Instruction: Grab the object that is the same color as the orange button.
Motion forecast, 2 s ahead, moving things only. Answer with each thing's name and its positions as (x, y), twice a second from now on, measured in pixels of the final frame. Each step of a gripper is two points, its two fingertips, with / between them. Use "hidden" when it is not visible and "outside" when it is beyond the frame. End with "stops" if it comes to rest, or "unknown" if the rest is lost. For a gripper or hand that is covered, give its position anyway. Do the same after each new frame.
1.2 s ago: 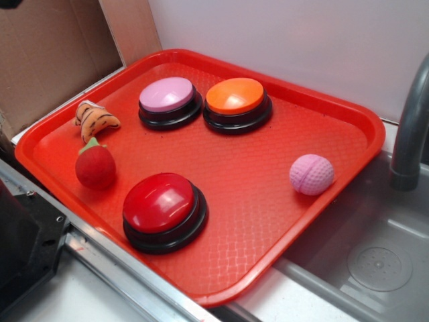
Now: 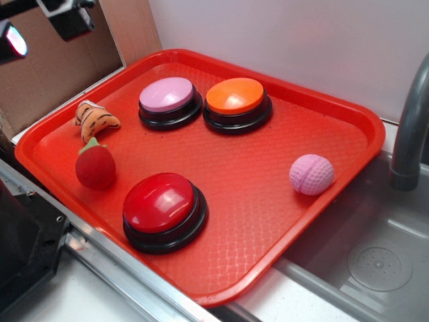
orange striped plush toy: (95, 121) (95, 121) (95, 121) (92, 104) (88, 87)
robot's right gripper: (26, 58)/(79, 37) (58, 95)/(104, 72) (68, 127)/(108, 104) (76, 136)/(108, 118) (75, 109)/(106, 100)

